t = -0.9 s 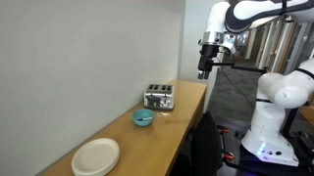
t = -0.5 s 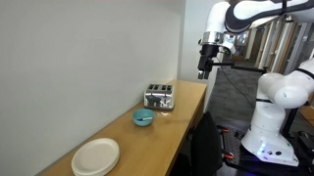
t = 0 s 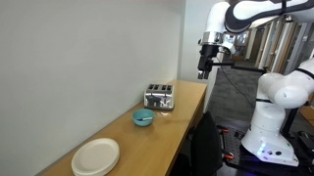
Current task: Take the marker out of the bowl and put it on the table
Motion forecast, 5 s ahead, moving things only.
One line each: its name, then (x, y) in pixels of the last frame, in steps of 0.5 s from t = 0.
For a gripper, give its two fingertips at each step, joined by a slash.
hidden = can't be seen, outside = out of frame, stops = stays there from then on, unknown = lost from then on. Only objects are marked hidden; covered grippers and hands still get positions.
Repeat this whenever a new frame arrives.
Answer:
gripper: (205, 79)/(200, 79) (192, 80)/(189, 81) (167, 84)/(164, 88) (155, 93)/(154, 98) (151, 95)/(151, 100) (146, 98)/(148, 105) (142, 110)/(147, 116) (140, 113)/(145, 118) (139, 115)/(144, 120) (139, 117)/(143, 121) (139, 119)/(140, 121)

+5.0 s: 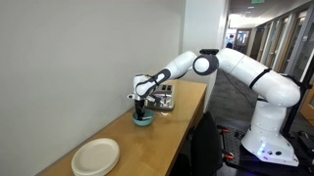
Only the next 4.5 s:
white marker with blue cap: (144, 118) (142, 116) (141, 112) (145, 112) (154, 121) (155, 126) (150, 128) (153, 132) (154, 134) (154, 134)
gripper: (139, 119)/(140, 121) (139, 118)/(139, 119) (137, 115)/(138, 115) (141, 113)/(142, 114) (151, 125)/(152, 126) (151, 127)/(152, 128) (146, 129)/(148, 130) (149, 133)/(151, 134) (152, 136)/(159, 139) (158, 128)/(171, 132)

